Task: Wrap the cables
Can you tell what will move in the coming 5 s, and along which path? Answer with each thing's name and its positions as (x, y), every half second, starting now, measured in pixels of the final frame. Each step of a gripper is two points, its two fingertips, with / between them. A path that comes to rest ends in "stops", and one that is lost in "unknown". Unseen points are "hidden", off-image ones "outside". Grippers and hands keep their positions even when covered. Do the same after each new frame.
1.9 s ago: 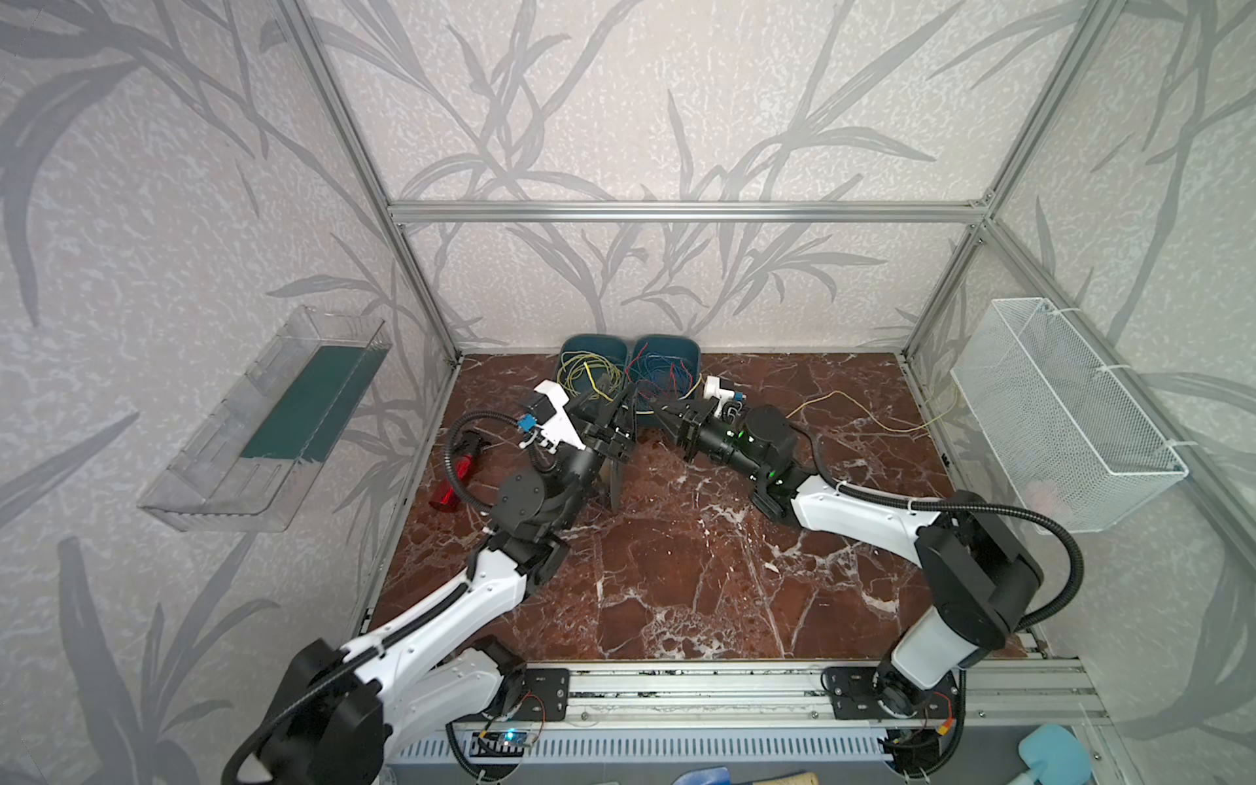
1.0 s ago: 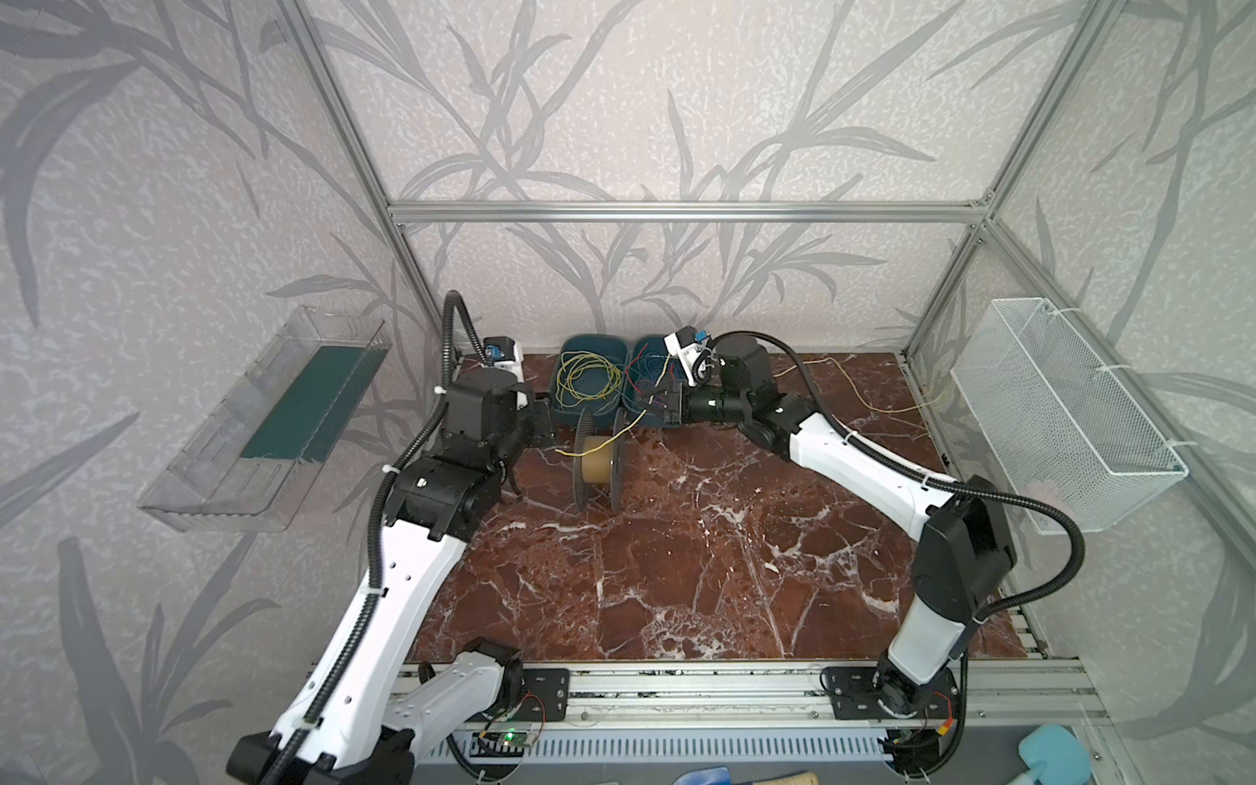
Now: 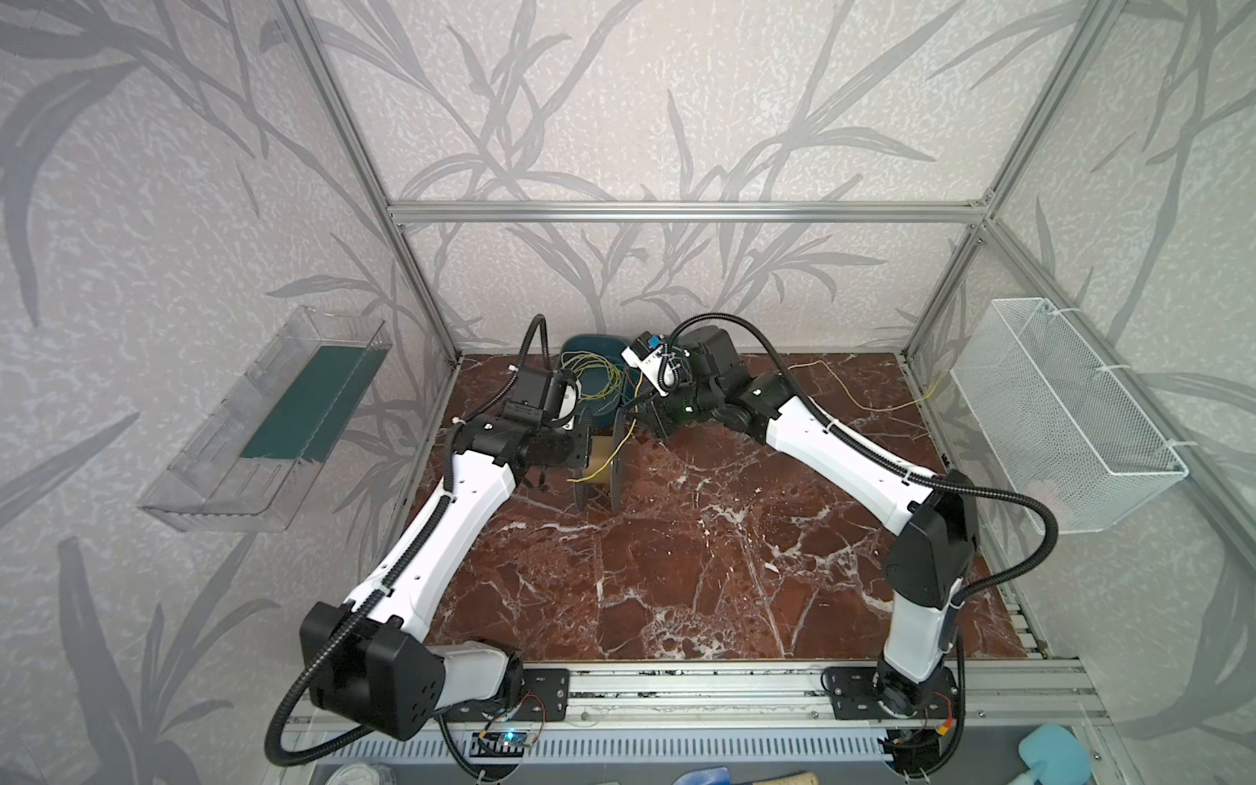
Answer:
grey cable spool with brown core: (599, 461) (599, 461) (612, 464) (634, 469) (645, 470) stops
robot's left gripper: (574, 446)/(587, 447) (576, 448)/(583, 448) (592, 452)/(592, 452) (625, 457)/(626, 457) (625, 458)/(632, 461) (621, 459)/(633, 466) (627, 463)/(639, 470) (627, 465)/(639, 473) (629, 462)/(644, 472) (630, 461)/(644, 471) (621, 453)/(638, 465)
robot's right gripper: (623, 411)/(624, 410) (626, 418)/(626, 417) (632, 419)/(633, 418) (647, 416)/(648, 414) (657, 410)/(658, 409) (657, 404)/(658, 403) (648, 398)/(649, 397) stops

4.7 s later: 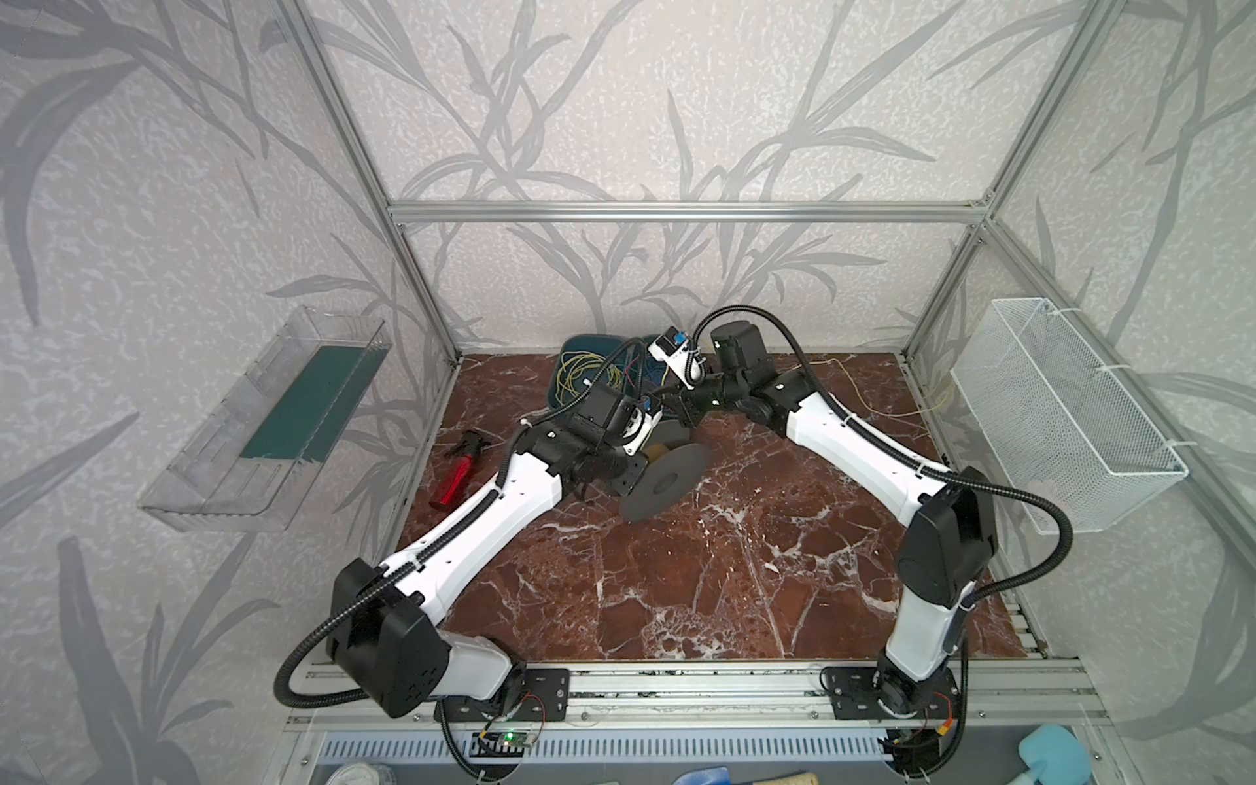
grey cable spool with brown core: (657, 467) (653, 469) (652, 471) (652, 471) (652, 471) (652, 471) (656, 467) (646, 465) (608, 465) (587, 464) (579, 462)
long yellow cable: (769, 385) (769, 385) (769, 385) (769, 385) (769, 385) (769, 381) (769, 381) (766, 380) (752, 378) (741, 374) (732, 372)
robot's left gripper: (629, 459)/(643, 470) (614, 447)/(635, 463) (618, 445)/(637, 466) (616, 441)/(629, 452) (622, 456)/(632, 465) (622, 460)/(629, 465) (627, 460)/(628, 461) (619, 453)/(620, 453) (584, 456)/(585, 457) (568, 458)/(570, 459) (560, 455)/(562, 455)
robot's right gripper: (652, 396)/(652, 395) (652, 394)/(653, 393) (650, 394)/(651, 393) (649, 394)/(650, 393) (648, 397)/(649, 396) (655, 388)/(655, 387) (655, 385)/(656, 384) (654, 381)/(655, 380) (649, 385)/(662, 375) (664, 385)/(682, 372) (680, 390)/(709, 385)

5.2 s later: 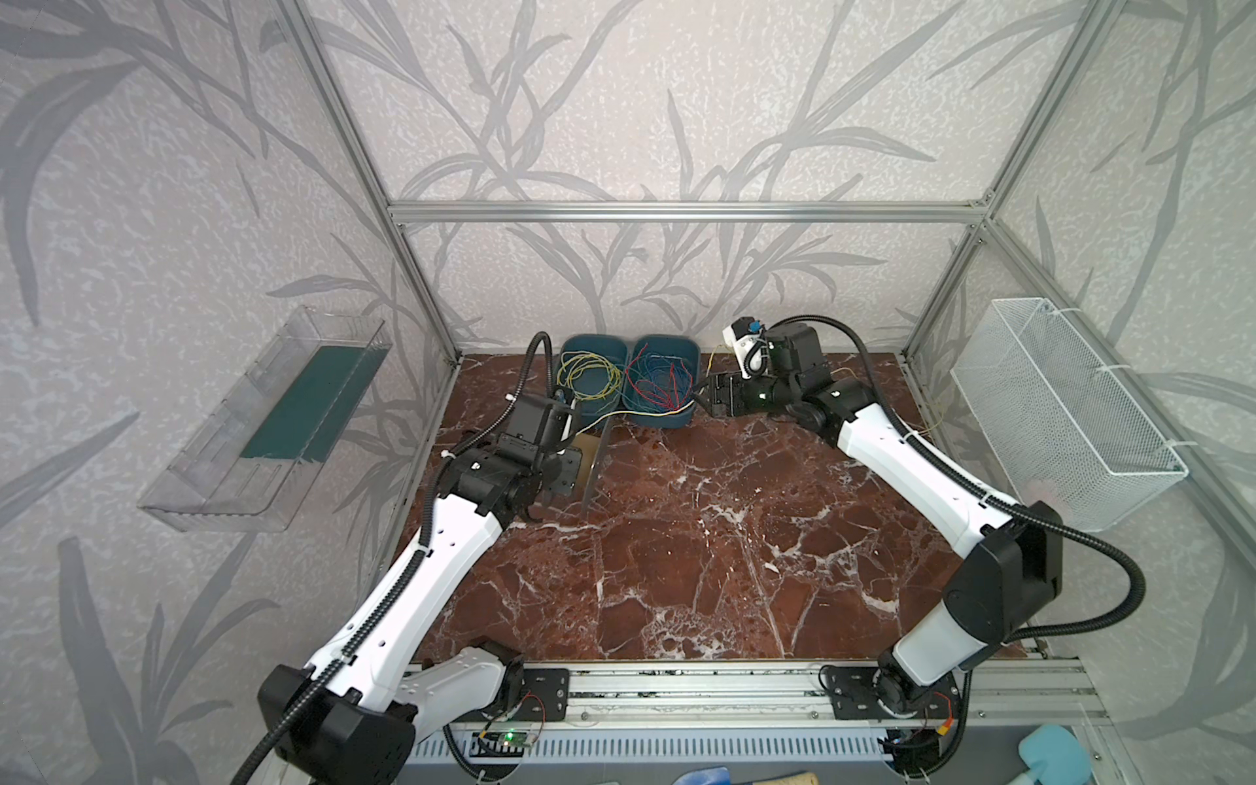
grey cable spool with brown core: (577, 461) (572, 458) (569, 456) (567, 452) (561, 444) (553, 436) (571, 440) (579, 430) (581, 389) (575, 393) (570, 398)
long yellow cable: (728, 371) (723, 367) (718, 365) (718, 363) (718, 360) (718, 357) (724, 355) (742, 379) (756, 420) (743, 439) (730, 458)
robot's left gripper: (556, 456)/(558, 456) (549, 457)/(551, 457) (549, 447)/(550, 447) (545, 446)/(547, 446) (540, 439)/(542, 440) (528, 423)/(530, 424) (544, 430)/(546, 431) (549, 402)/(551, 403) (545, 354)/(547, 354) (532, 332)/(534, 332) (540, 339)/(542, 339)
robot's right gripper: (690, 392)/(721, 388) (749, 371)/(775, 361) (764, 389)/(789, 365) (794, 381)/(806, 371) (802, 375)/(803, 374) (792, 364)/(794, 364) (795, 348)/(796, 348) (777, 404)/(778, 403) (747, 428)/(748, 428) (711, 452)/(712, 451) (674, 477)/(675, 476)

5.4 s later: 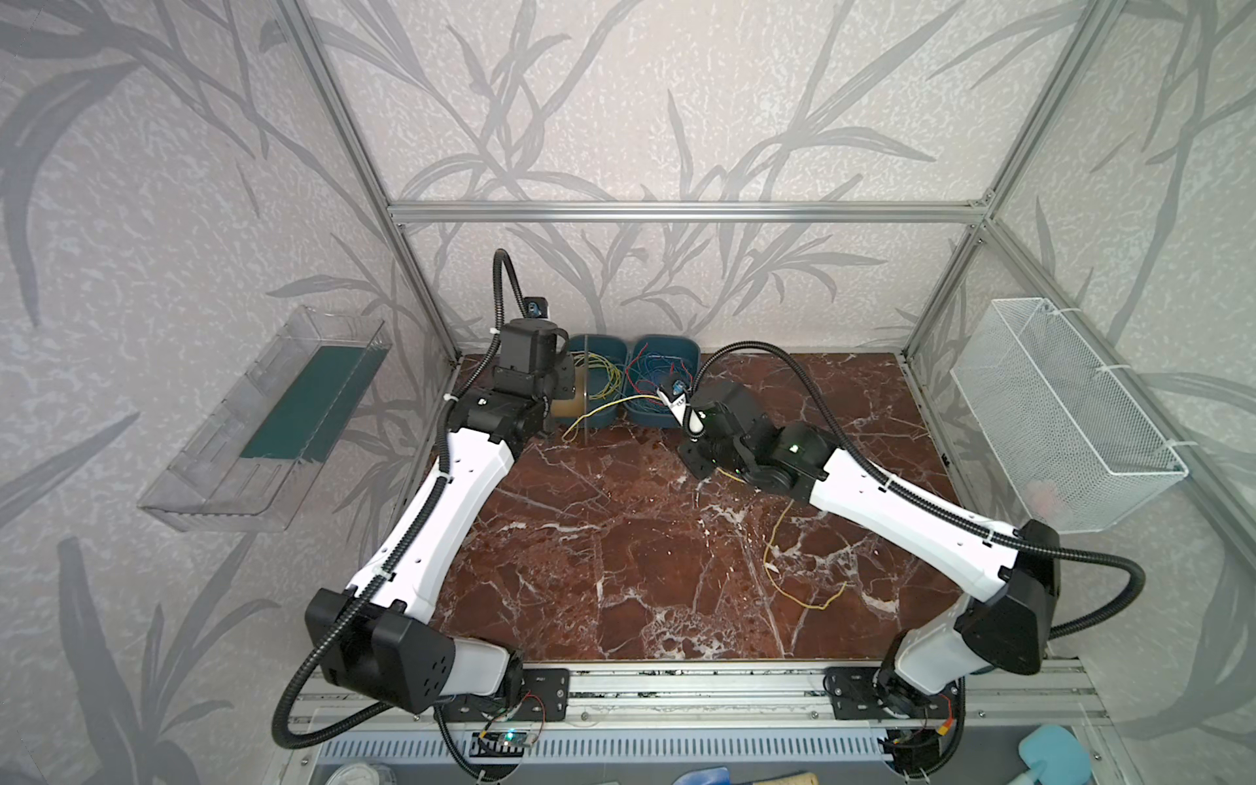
grey cable spool with brown core: (565, 402) (573, 440) (587, 461) (599, 447) (599, 449) (599, 450) (596, 447) (592, 442) (591, 438) (582, 434) (579, 455)
long yellow cable: (720, 473) (714, 396) (718, 353) (728, 341) (732, 389) (736, 437) (738, 465) (741, 474) (745, 490) (740, 530) (734, 557)
robot's left gripper: (548, 360)/(549, 360) (554, 399)/(556, 400) (573, 426)/(575, 426) (582, 426)/(583, 427) (585, 435)/(587, 436) (580, 426)/(582, 426) (574, 415)/(576, 416) (563, 412)/(564, 413) (564, 408)/(565, 408) (551, 397)/(553, 397) (546, 411)/(547, 410)
robot's right gripper: (683, 430)/(684, 429) (692, 354)/(693, 353) (715, 324)/(716, 324) (726, 323)/(728, 322) (715, 372)/(717, 372) (704, 433)/(705, 433) (682, 458)/(684, 458) (686, 469)/(690, 468) (687, 471)/(688, 470) (648, 525)/(649, 525) (631, 551)/(631, 550)

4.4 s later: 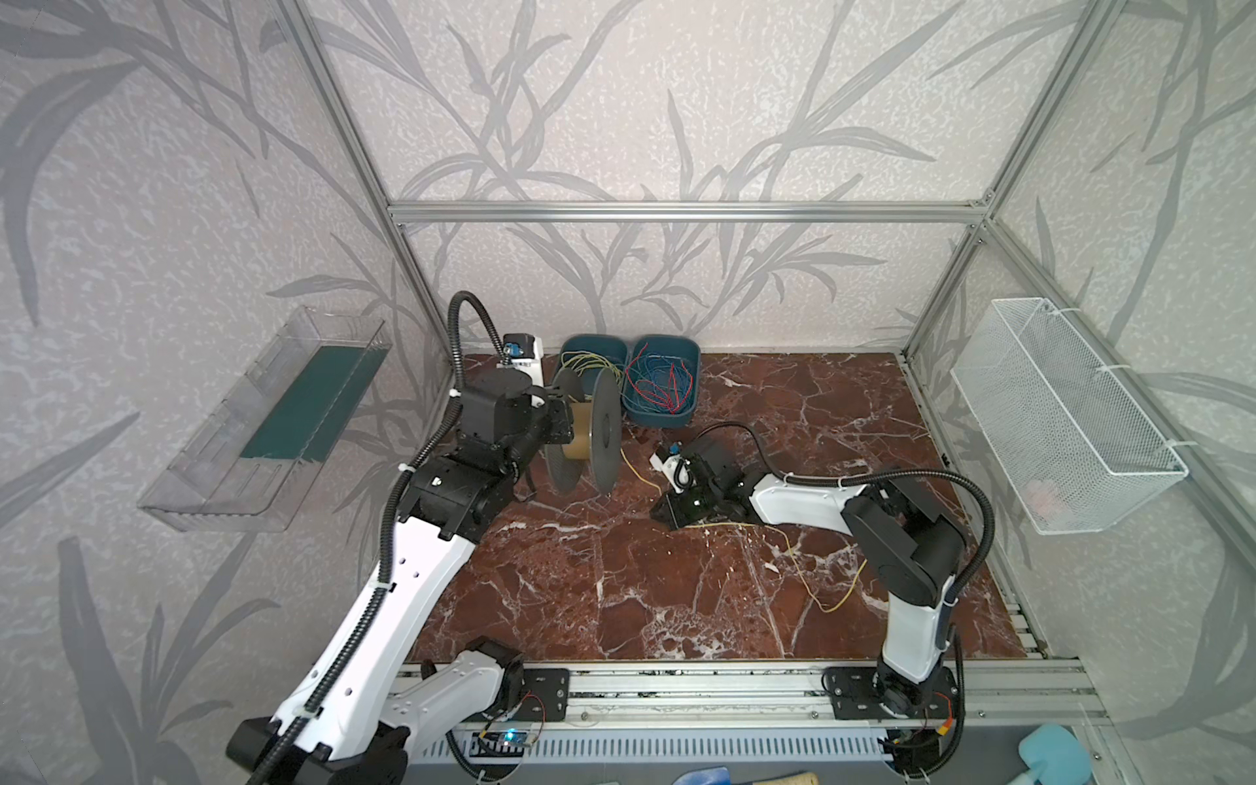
grey cable spool with brown core: (583, 430) (579, 451) (579, 467) (585, 474) (587, 477) stops
long yellow cable: (742, 524) (734, 555) (732, 563) (732, 584) (731, 593) (730, 593) (730, 593) (732, 591) (730, 587) (724, 591) (712, 555)
robot's left gripper: (554, 389)/(555, 389) (545, 412)/(547, 412) (555, 424)/(557, 424) (561, 443)/(563, 443) (562, 441)/(563, 441) (562, 441)/(563, 441) (562, 441)/(564, 441) (562, 441)/(563, 441) (562, 441)/(563, 441) (562, 439)/(564, 439) (575, 434)/(576, 434)
robot's right gripper: (652, 514)/(653, 514) (635, 547)/(636, 547) (622, 561)/(623, 561) (622, 572)/(630, 569) (629, 564)/(647, 553) (685, 551)/(705, 534) (729, 592)/(742, 579) (734, 599)/(744, 590) (735, 595)/(736, 594) (712, 576)/(713, 574) (695, 527)/(696, 526)

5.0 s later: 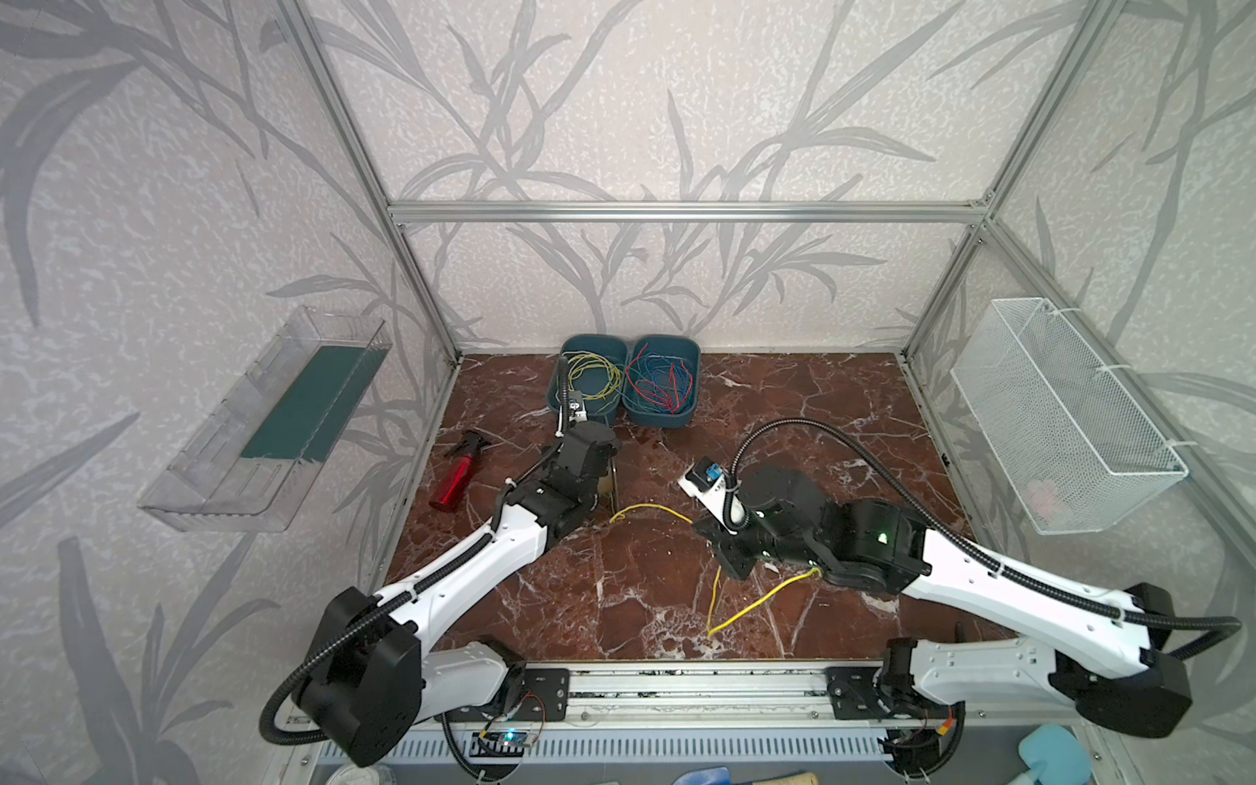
grey cable spool with brown core: (597, 479) (608, 485) (619, 492) (630, 498) (624, 508) (617, 518) (613, 498) (609, 471) (606, 448) (604, 440) (603, 436)
long yellow cable: (712, 555) (710, 504) (708, 453) (706, 402) (653, 521) (600, 640) (596, 643) (605, 617) (612, 597) stops
robot's left gripper: (575, 434)/(576, 434) (599, 447)/(601, 447) (608, 459)/(610, 460) (624, 455)/(625, 456) (617, 474)/(619, 475) (625, 472)/(627, 473) (613, 434)/(614, 434) (612, 409)/(614, 409) (593, 397)/(594, 397) (589, 390)/(590, 390) (587, 388)/(589, 388)
robot's right gripper: (695, 527)/(696, 526) (689, 443)/(690, 442) (714, 400)/(715, 399) (736, 362)/(737, 362) (756, 368)/(757, 368) (756, 401)/(757, 401) (746, 427)/(765, 424) (681, 521)/(702, 503) (712, 550)/(721, 540) (651, 633)/(659, 610) (640, 658)/(648, 632)

